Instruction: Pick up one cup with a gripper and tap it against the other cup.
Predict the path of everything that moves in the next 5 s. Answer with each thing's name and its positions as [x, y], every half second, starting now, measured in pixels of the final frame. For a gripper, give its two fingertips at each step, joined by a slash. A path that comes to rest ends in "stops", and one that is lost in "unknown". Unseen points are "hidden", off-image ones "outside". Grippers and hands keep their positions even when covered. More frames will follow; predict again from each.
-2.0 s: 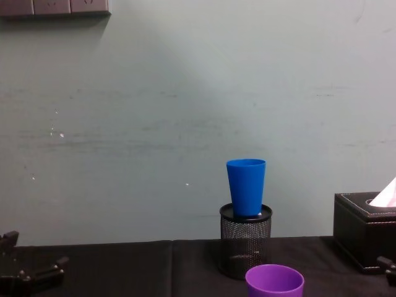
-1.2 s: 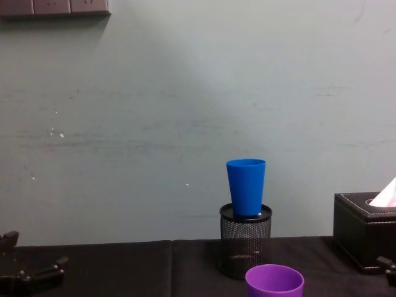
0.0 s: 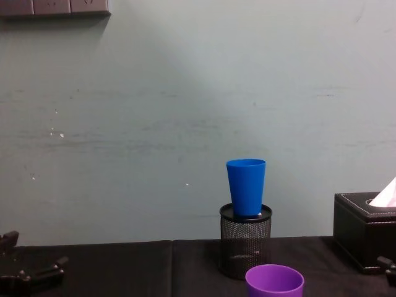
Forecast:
robot's right gripper: [381, 263]/outside [381, 263]/outside [378, 247]/outside [359, 226]/outside outside/[363, 265] outside/[329, 285] outside/[301, 283] outside/[280, 274] outside/[277, 272] outside/[273, 275] [249, 296]/[272, 276]

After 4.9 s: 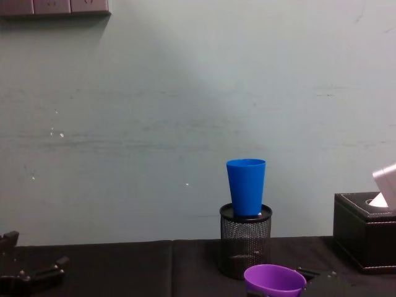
purple cup: [274, 293] [272, 274] [265, 225] [258, 208] stops
robot's right gripper: [249, 296]/[272, 276] [246, 272]/[269, 253] [241, 205]/[263, 192] [232, 189]/[253, 176] [231, 192]/[252, 179] stops

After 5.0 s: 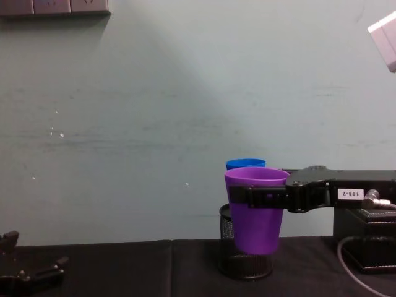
purple cup: [256, 209] [256, 207] [255, 206] [255, 201] [255, 196] [256, 191] stops
robot's right gripper: [231, 193]/[252, 179] [235, 190]/[257, 179] [232, 191]/[254, 181] [231, 185]/[253, 177] [234, 180]/[255, 173] [233, 177]/[254, 170] stops

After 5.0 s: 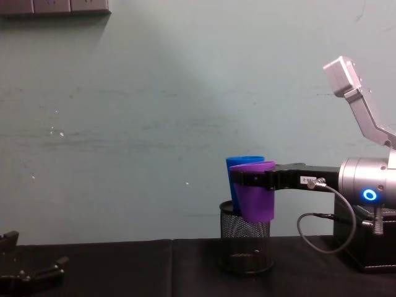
purple cup: [254, 191] [254, 191] [254, 191] [254, 191] [254, 191] [253, 193] [251, 200] [250, 203] [253, 220] [257, 254] [258, 282]
robot's right gripper: [233, 176]/[254, 170] [233, 176]/[254, 170] [233, 176]/[254, 170] [233, 176]/[254, 170] [233, 176]/[254, 170] [233, 176]/[254, 170] [228, 185]/[249, 178] [224, 185]/[245, 178] [229, 199]/[249, 189] [238, 244]/[255, 227] [234, 280]/[250, 259]

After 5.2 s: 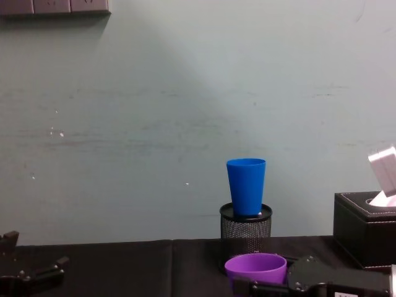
purple cup: [257, 286] [258, 289] [259, 292] [261, 293] stops
robot's right gripper: [234, 283]/[249, 262] [234, 289]/[250, 269] [232, 294]/[254, 266] [232, 294]/[254, 266] [231, 280]/[253, 250] [239, 224]/[267, 200] [285, 208]/[327, 195] [300, 228]/[344, 218] stops

